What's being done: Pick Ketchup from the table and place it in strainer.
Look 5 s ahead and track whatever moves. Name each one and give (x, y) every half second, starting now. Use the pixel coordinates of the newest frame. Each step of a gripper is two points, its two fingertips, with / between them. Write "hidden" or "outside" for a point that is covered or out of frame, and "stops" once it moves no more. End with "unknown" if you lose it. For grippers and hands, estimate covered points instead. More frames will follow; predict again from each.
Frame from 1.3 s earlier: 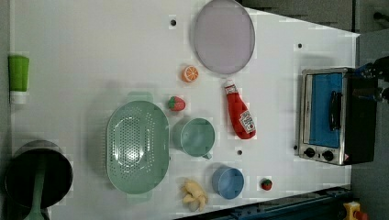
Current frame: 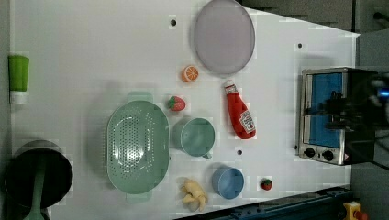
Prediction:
red ketchup bottle: (239, 113) (239, 113) (239, 113) (241, 112) (245, 110) (248, 108) (259, 104) (262, 106) (178, 141) (158, 144) (133, 148)
robot gripper: (305, 112)/(312, 110) (281, 119)/(290, 118) (258, 122)/(267, 122) (247, 122)/(256, 122) (243, 123)/(252, 122) (239, 123)/(247, 123) (245, 124)/(254, 124) (243, 130)/(253, 131) (159, 170)/(171, 168) (139, 167)/(150, 165) (135, 161)/(147, 158)

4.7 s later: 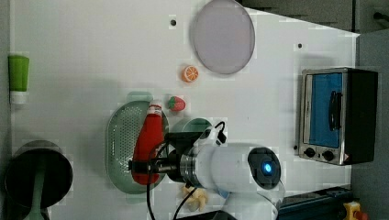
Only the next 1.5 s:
red ketchup bottle: (149, 146) (133, 147) stops
robot gripper: (129, 166)/(141, 163) (166, 151)/(178, 149) (237, 129)/(247, 129) (309, 106)/(316, 108)

